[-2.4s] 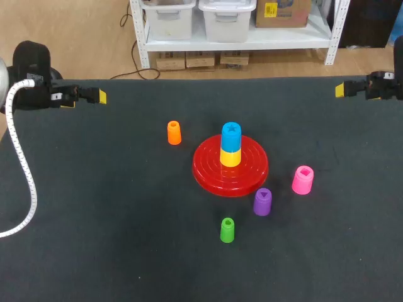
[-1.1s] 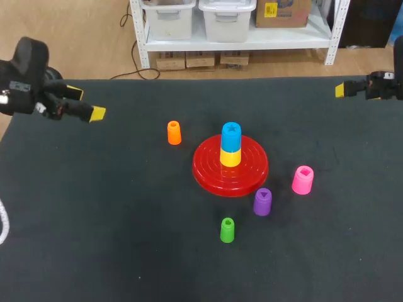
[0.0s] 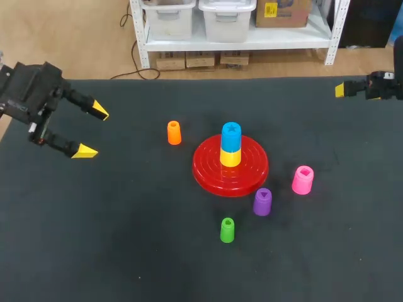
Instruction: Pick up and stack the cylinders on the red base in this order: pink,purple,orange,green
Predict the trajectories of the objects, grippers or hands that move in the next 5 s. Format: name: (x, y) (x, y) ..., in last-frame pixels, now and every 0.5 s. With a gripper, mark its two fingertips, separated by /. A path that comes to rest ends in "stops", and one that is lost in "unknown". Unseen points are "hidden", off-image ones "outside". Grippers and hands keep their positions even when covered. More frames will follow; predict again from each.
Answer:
pink cylinder: (303, 180) (303, 180) (303, 180) (303, 180) (303, 180) (303, 180) (303, 180) (303, 180) (303, 180) (305, 178) (298, 134)
robot's right gripper: (338, 93)/(366, 95) (338, 93)/(366, 95) (323, 112)/(352, 106) (315, 149)/(343, 129) (303, 170)/(332, 145) (301, 175)/(327, 151) (296, 181)/(322, 158) (293, 183)/(319, 162) (295, 181)/(315, 164) (299, 175)/(310, 166) (298, 134)/(309, 124)

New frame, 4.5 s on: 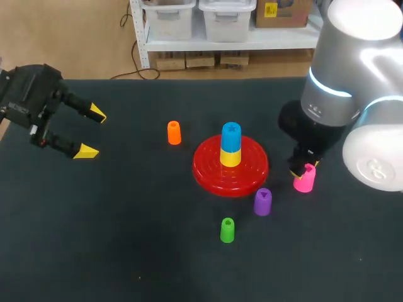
pink cylinder: (305, 178) (298, 134) (282, 116) (261, 116) (240, 116) (234, 117) (233, 118) (232, 121) stops
robot's right gripper: (299, 175)/(310, 166) (298, 134)/(309, 124) (270, 108)/(279, 96) (237, 112)/(244, 100) (231, 116)/(237, 103) (227, 116)/(234, 105) (228, 117)/(235, 106) (227, 120)/(234, 108) stops

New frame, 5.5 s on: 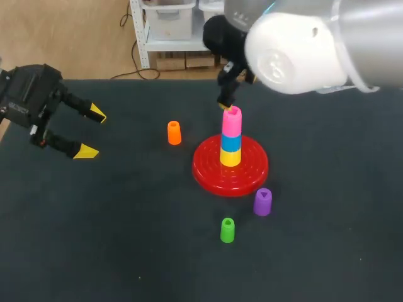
robot's right gripper: (229, 107)/(250, 81) (272, 123)/(298, 98) (282, 137)/(307, 111) (274, 168)/(296, 141) (266, 187)/(285, 162) (261, 197)/(279, 172) (256, 204)/(273, 180) (256, 209)/(274, 185) (257, 209)/(275, 185) (259, 205)/(272, 189) (262, 203)/(268, 194)

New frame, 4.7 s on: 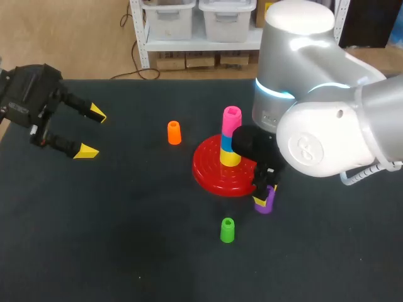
purple cylinder: (265, 199) (264, 191) (262, 136) (251, 124) (240, 111) (236, 104) (235, 104) (233, 103) (232, 103) (232, 104) (232, 107)
robot's right gripper: (262, 203)/(269, 193) (261, 194)/(268, 185) (260, 139)/(266, 128) (250, 115)/(254, 103) (237, 111)/(241, 101) (234, 109)/(238, 98) (234, 109)/(237, 98) (232, 109)/(235, 98) (232, 108)/(235, 98) (231, 109)/(235, 98) (231, 113)/(235, 103)

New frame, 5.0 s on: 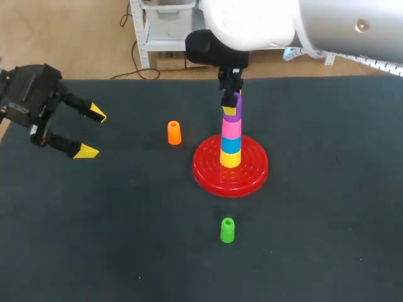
robot's right gripper: (231, 113)/(235, 103) (232, 113)/(237, 100) (219, 108)/(229, 76) (190, 117)/(195, 84) (173, 121)/(177, 92) (172, 125)/(177, 99) (171, 123)/(177, 97) (182, 129)/(187, 104) (175, 137)/(178, 112) (173, 140)/(177, 116) (173, 143)/(177, 120)

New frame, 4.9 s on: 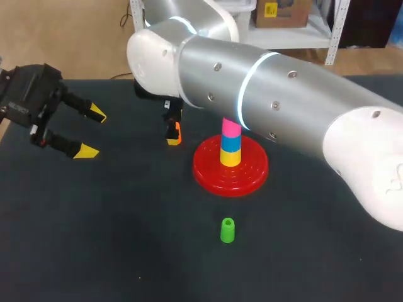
orange cylinder: (174, 133) (174, 133) (174, 133) (174, 134) (177, 125) (185, 101) (192, 77) (206, 68) (221, 73) (229, 76) (232, 80)
robot's right gripper: (174, 142)/(177, 119) (172, 145)/(175, 121) (172, 144)/(176, 120) (174, 136)/(175, 128) (174, 133)/(175, 125) (175, 105)/(176, 97) (187, 75)/(190, 66) (205, 67)/(209, 58) (225, 70)/(229, 61) (227, 76)/(232, 66) (230, 80)/(235, 70)

